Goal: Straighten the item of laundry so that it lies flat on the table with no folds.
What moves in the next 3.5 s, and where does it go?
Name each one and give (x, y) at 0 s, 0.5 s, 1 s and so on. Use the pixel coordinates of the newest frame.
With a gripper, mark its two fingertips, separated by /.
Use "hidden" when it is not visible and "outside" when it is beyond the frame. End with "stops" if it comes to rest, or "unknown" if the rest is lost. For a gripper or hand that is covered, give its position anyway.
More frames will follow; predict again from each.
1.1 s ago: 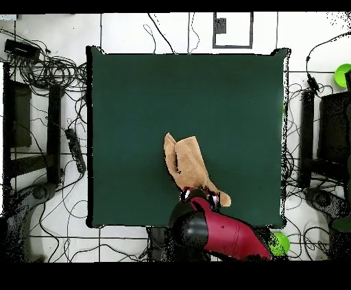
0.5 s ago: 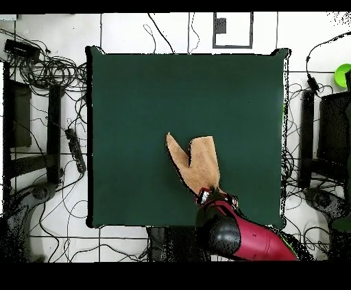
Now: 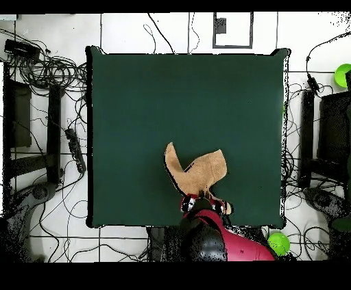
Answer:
tan towel: (197, 178) (187, 189) (183, 193) (171, 189) (172, 181) (182, 171) (180, 173) (184, 177)
red and black robot gripper: (202, 192)/(207, 192) (187, 200)/(192, 201) (180, 204)/(186, 205) (169, 201)/(175, 202) (173, 191)/(179, 192) (185, 181)/(190, 182) (191, 182)/(195, 183) (203, 181)/(207, 182)

